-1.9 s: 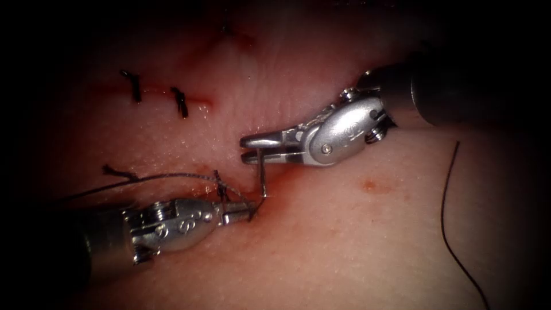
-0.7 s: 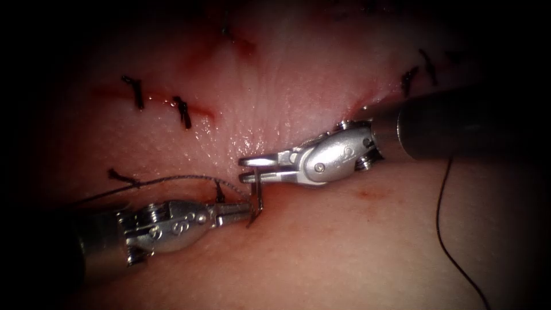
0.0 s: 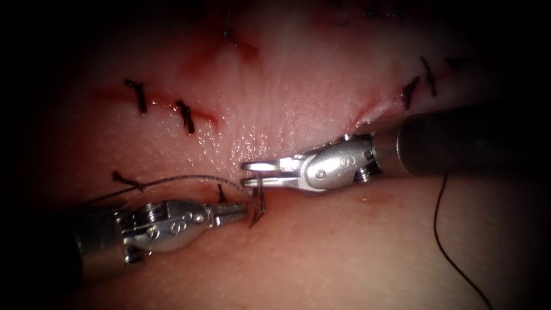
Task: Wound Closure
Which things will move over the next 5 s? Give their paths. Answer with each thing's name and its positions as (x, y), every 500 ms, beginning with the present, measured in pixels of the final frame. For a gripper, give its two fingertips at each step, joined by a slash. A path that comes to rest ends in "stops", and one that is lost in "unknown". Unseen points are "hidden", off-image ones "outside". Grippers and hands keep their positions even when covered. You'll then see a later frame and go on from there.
curved suture needle: (261, 202) (262, 203) (257, 220) (255, 209) (252, 203) (247, 207) (246, 207) (256, 193) (262, 209) (259, 198) (257, 198)
black suture thread: (170, 179) (170, 179) (176, 189) (169, 179) (164, 173) (157, 169) (154, 158) (164, 141) (162, 176) (162, 170) (155, 177)
left gripper: (246, 206)/(247, 215) (245, 208)/(246, 217) (243, 209)/(244, 219) (243, 209)/(244, 219) (242, 209)/(243, 219) (241, 208)/(242, 218) (240, 208)/(241, 218) (239, 209)/(240, 219) (249, 208)/(250, 218) (270, 214)/(272, 222) (262, 221)/(263, 230)
right gripper: (241, 166)/(242, 183) (241, 169)/(241, 185) (235, 182)/(237, 197) (232, 175)/(234, 191) (230, 173)/(231, 189) (229, 180)/(232, 195) (232, 184)/(238, 200) (242, 178)/(247, 198) (305, 164)/(311, 211) (288, 164)/(295, 213) (240, 152)/(249, 201)

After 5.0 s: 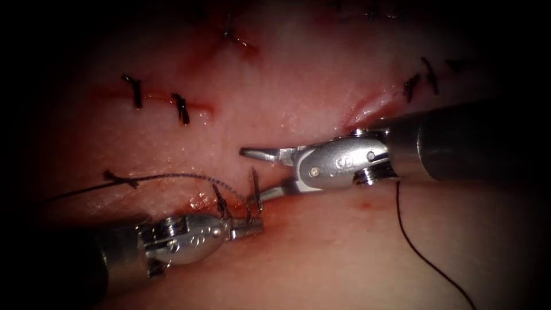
curved suture needle: (257, 198) (254, 185) (247, 176) (239, 158) (239, 143) (239, 134) (240, 127) (246, 132) (244, 148) (243, 171) (246, 183)
black suture thread: (155, 177) (148, 141) (145, 120) (145, 78) (145, 49) (151, 34) (152, 33) (156, 48) (155, 64) (152, 90) (148, 94)
right gripper: (240, 152)/(249, 201) (236, 160)/(238, 177) (228, 154)/(229, 170) (220, 137)/(221, 152) (221, 119)/(219, 133) (222, 108)/(218, 122) (223, 107)/(219, 118) (228, 120)/(227, 126) (226, 138)/(225, 144) (225, 165)/(225, 171) (224, 157)/(226, 173)

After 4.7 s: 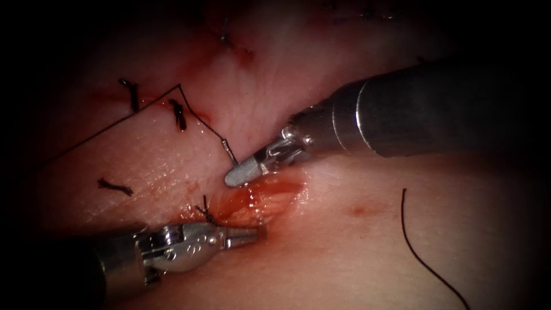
curved suture needle: (244, 181) (247, 184) (249, 184) (247, 176) (251, 181) (258, 198) (263, 200) (268, 198) (267, 210) (259, 234) (247, 193)
black suture thread: (151, 103) (146, 87) (145, 81) (146, 99) (149, 112) (152, 116) (156, 114) (159, 111) (161, 118) (158, 149) (162, 173)
left gripper: (257, 230)/(257, 239) (254, 229)/(255, 237) (253, 228)/(253, 237) (250, 229)/(251, 238) (246, 224)/(249, 241) (241, 215)/(249, 246) (256, 206)/(264, 250) (273, 206)/(280, 246) (277, 223)/(282, 246) (269, 252)/(271, 268) (254, 227)/(257, 248)
right gripper: (226, 177)/(226, 183) (222, 145)/(225, 167) (217, 132)/(220, 164) (217, 132)/(216, 150) (232, 128)/(231, 138) (255, 123)/(258, 138) (302, 107)/(310, 137) (330, 101)/(339, 141) (337, 110)/(344, 141) (338, 125)/(345, 161) (309, 169)/(318, 211)

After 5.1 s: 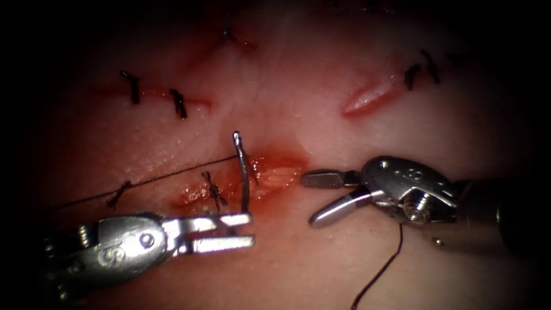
curved suture needle: (244, 181) (219, 55) (253, 101) (275, 162) (283, 183) (286, 187) (281, 188) (287, 175) (312, 142) (315, 156) (311, 161)
black suture thread: (164, 177) (203, 159) (218, 157) (222, 156) (222, 156) (222, 156) (221, 156) (223, 155) (232, 153) stops
left gripper: (251, 219)/(254, 241) (225, 79)/(231, 102) (265, 140)/(269, 158) (290, 198)/(294, 212) (299, 217)/(301, 229) (302, 221)/(304, 233) (298, 222)/(299, 234) (273, 206)/(274, 218) (219, 167)/(220, 177) (238, 179)/(239, 188) (252, 189)/(251, 197)
right gripper: (301, 179)/(311, 222) (310, 179)/(318, 211) (316, 163)/(323, 188) (309, 158)/(313, 175) (287, 156)/(287, 171) (269, 158)/(265, 175) (255, 159)/(251, 173) (257, 142)/(254, 154) (283, 100)/(282, 112) (285, 110)/(284, 125) (280, 111)/(279, 128)

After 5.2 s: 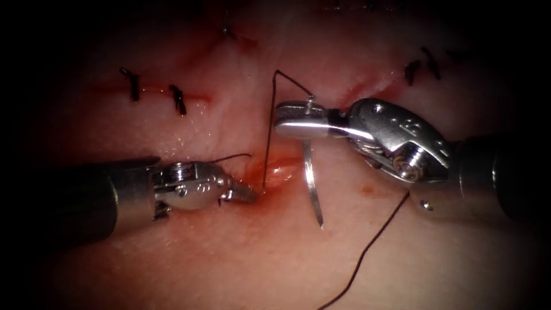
curved suture needle: (307, 161) (291, 156) (274, 152) (266, 152) (264, 156) (262, 158) (264, 157) (266, 155) (267, 151) stops
black suture thread: (232, 157) (234, 155) (236, 152) (235, 151) (233, 151) (229, 151) (222, 152) (215, 152) stops
left gripper: (257, 192)/(255, 200) (252, 184)/(253, 193) (248, 176)/(252, 187) (246, 170)/(251, 181) (245, 165)/(250, 176) (246, 166)/(251, 180) (259, 189)/(263, 216) (272, 211)/(275, 252) (274, 233)/(278, 272) (279, 233)/(282, 272) (280, 231)/(283, 268)
right gripper: (276, 109)/(275, 127) (259, 104)/(258, 122) (241, 99)/(240, 117) (234, 102)/(232, 121) (232, 113)/(231, 131) (232, 120)/(230, 138) (232, 117)/(230, 135) (232, 115)/(231, 132) (240, 104)/(239, 122) stops

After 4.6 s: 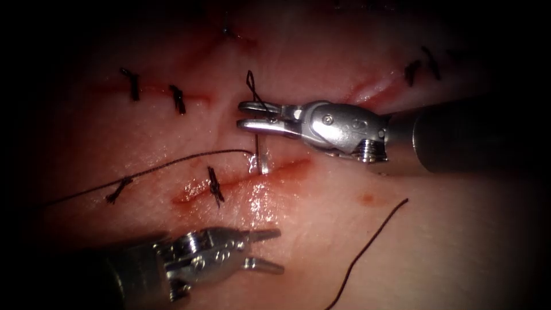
curved suture needle: (263, 151) (262, 150) (261, 149) (258, 146) (255, 144) (260, 156) (268, 168) (255, 174) (249, 185) (264, 178) (264, 183)
black suture thread: (215, 152) (214, 151) (212, 149) (211, 147) (211, 147) (211, 149) (212, 151) (205, 155) (200, 163) (211, 161) (211, 163)
left gripper: (281, 232)/(283, 270) (280, 231)/(283, 267) (279, 230)/(282, 263) (278, 229)/(281, 261) (277, 230)/(279, 262) (272, 236)/(274, 267) (266, 243)/(274, 271) (268, 246)/(274, 273) (274, 253)/(276, 275) (269, 251)/(274, 273) (269, 254)/(274, 275)
right gripper: (238, 106)/(238, 124) (237, 104)/(236, 122) (235, 102)/(235, 120) (229, 102)/(229, 118) (224, 105)/(224, 119) (232, 124)/(230, 137) (244, 140)/(242, 153) (227, 149)/(225, 162) (218, 167)/(215, 179) (238, 158)/(237, 170) (239, 164)/(237, 175)

